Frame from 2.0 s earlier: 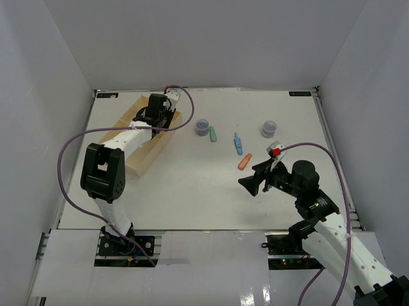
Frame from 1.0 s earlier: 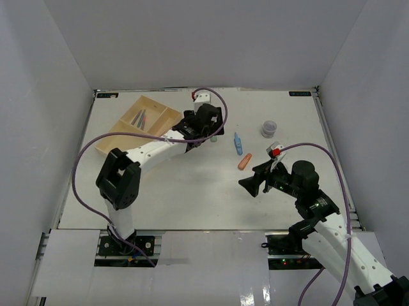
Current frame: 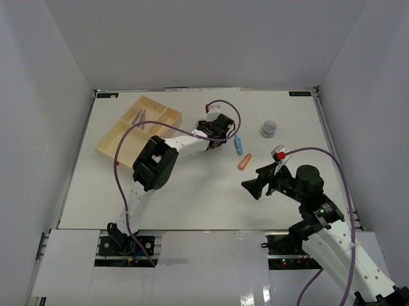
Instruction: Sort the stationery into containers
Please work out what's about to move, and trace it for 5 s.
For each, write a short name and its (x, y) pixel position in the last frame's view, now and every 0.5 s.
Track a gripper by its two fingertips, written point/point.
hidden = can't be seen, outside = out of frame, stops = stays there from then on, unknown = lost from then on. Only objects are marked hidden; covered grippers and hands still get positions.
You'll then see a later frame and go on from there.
robot's left gripper: (205, 138)/(218, 137) (208, 138)/(217, 138) (208, 144)/(213, 144) (184, 128)/(190, 130) (156, 124)/(161, 126) (154, 120)/(167, 126) (148, 115)/(168, 116) (152, 134)/(171, 134) (155, 131)/(174, 132) (183, 139)/(201, 143) (180, 136)/(199, 141)
robot's right gripper: (242, 182)/(255, 170) (242, 182)/(256, 170) (243, 182)/(256, 171) (242, 182)/(256, 171) (241, 181)/(255, 170) (240, 181)/(254, 171) (244, 175)/(263, 171) (236, 161)/(257, 161) (234, 160)/(253, 161) (241, 153)/(261, 154) (239, 162)/(258, 164)

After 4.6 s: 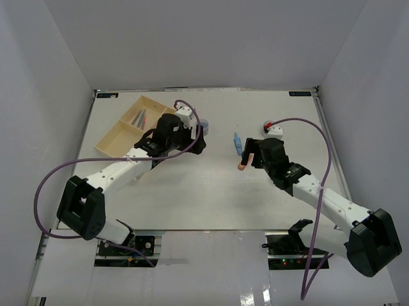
orange highlighter: (245, 161) (245, 161) hidden (236, 157) (223, 145) (222, 145) (218, 145) hidden hidden (169, 124) (169, 124)
robot's left gripper: (186, 139)/(204, 144) (178, 137)/(197, 141) (178, 140)/(196, 144) (193, 146)/(209, 147) (213, 144)/(225, 144) (224, 145)/(227, 145) (220, 144)/(221, 144) (175, 115)/(176, 115) (157, 118)/(165, 122) (155, 112)/(174, 117) (155, 131)/(174, 134)
robot's right gripper: (243, 154)/(263, 155) (238, 162)/(256, 164) (244, 163)/(250, 164) (236, 164)/(241, 163) (221, 150)/(226, 148) (221, 150)/(225, 148) (217, 156)/(233, 149) (230, 163)/(247, 156) (233, 171)/(250, 163) (233, 158)/(253, 153) (232, 155)/(248, 152)

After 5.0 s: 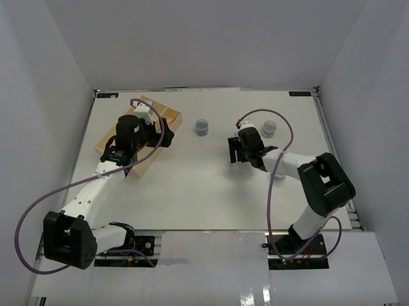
blue highlighter: (238, 144) hidden hidden hidden (227, 138) (221, 132) stops
robot's left gripper: (155, 131)/(174, 134) (159, 131)/(178, 134) (160, 131)/(178, 134) (165, 133)/(182, 135) (182, 139)/(195, 139) (201, 153)/(214, 151) (205, 144)/(217, 141) (203, 139)/(215, 134) (202, 138)/(215, 133) (201, 134)/(215, 130) (201, 131)/(214, 128)
robot's right gripper: (232, 155)/(248, 152) (233, 153)/(245, 151) (237, 150)/(243, 150) (240, 152)/(244, 151) (229, 150)/(234, 148) (225, 142)/(229, 139) (224, 141)/(228, 138) (225, 142)/(229, 140) stops

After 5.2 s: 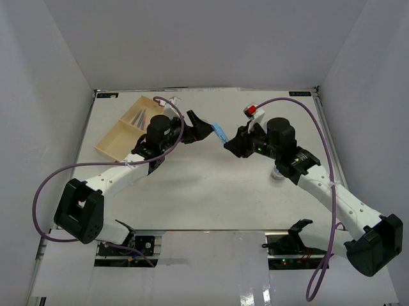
robot's left gripper: (201, 130)/(215, 128) (199, 130)/(213, 129) (189, 115)/(206, 116) (205, 117)/(216, 118) (207, 124)/(214, 124) (210, 126)/(214, 126) (211, 128)/(213, 128) (212, 130)/(214, 130) (213, 131)/(215, 131) (213, 130)/(216, 130) (214, 128)/(216, 128)
robot's right gripper: (225, 144)/(228, 142) (225, 142)/(228, 139) (226, 142)/(230, 138) (223, 141)/(226, 136) (220, 139)/(223, 134) (220, 139)/(222, 134) (219, 139)/(222, 134) (219, 141)/(221, 136) (219, 141)/(222, 136) stops

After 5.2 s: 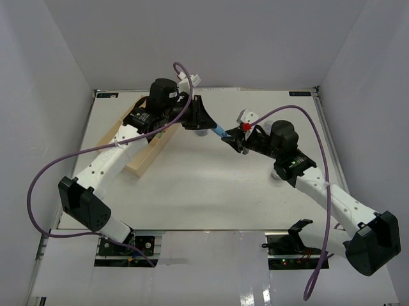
blue highlighter: (219, 131) (216, 133) (163, 121) hidden hidden hidden hidden hidden hidden hidden (165, 128)
clear tub of bluish paper clips: (202, 128) (202, 128) (202, 128) (202, 128) (202, 128) (202, 128) (203, 128) (204, 128) (203, 128) (186, 125) (123, 129)
robot's left gripper: (215, 126)/(217, 126) (213, 128)/(216, 129) (163, 120)/(165, 120) (158, 115)/(160, 114) (159, 118)/(163, 115) (153, 120)/(168, 112) (192, 104)/(209, 107) (197, 126)/(213, 130) (200, 124)/(212, 126) (184, 118)/(197, 119) (114, 130)/(126, 123)
robot's right gripper: (221, 137)/(224, 132) (221, 145)/(233, 123) (231, 162)/(244, 143) (235, 168)/(250, 151) (236, 169)/(251, 152) (237, 170)/(251, 153) (237, 171)/(252, 155) (239, 174)/(254, 159) stops

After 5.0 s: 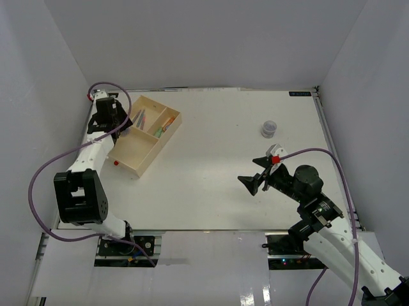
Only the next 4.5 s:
clear tub of pale paper clips: hidden hidden hidden hidden (279, 171) hidden (206, 168) hidden (197, 173) (197, 173)
robot's left gripper: (115, 127)/(127, 121) (114, 134)/(125, 126) (115, 135)/(126, 128) (108, 123)/(125, 113) (145, 140)/(164, 138) (148, 142)/(167, 142) (150, 142)/(168, 142) (152, 143)/(170, 143) (167, 149)/(185, 151) (191, 161)/(209, 167)
robot's right gripper: (238, 176)/(252, 160) (238, 177)/(252, 161) (239, 175)/(254, 161) (255, 167)/(276, 166) (272, 165)/(292, 171) (271, 169)/(285, 172) (215, 164)/(227, 158) (192, 176)/(200, 166) (203, 172)/(217, 156) (249, 168)/(270, 164)

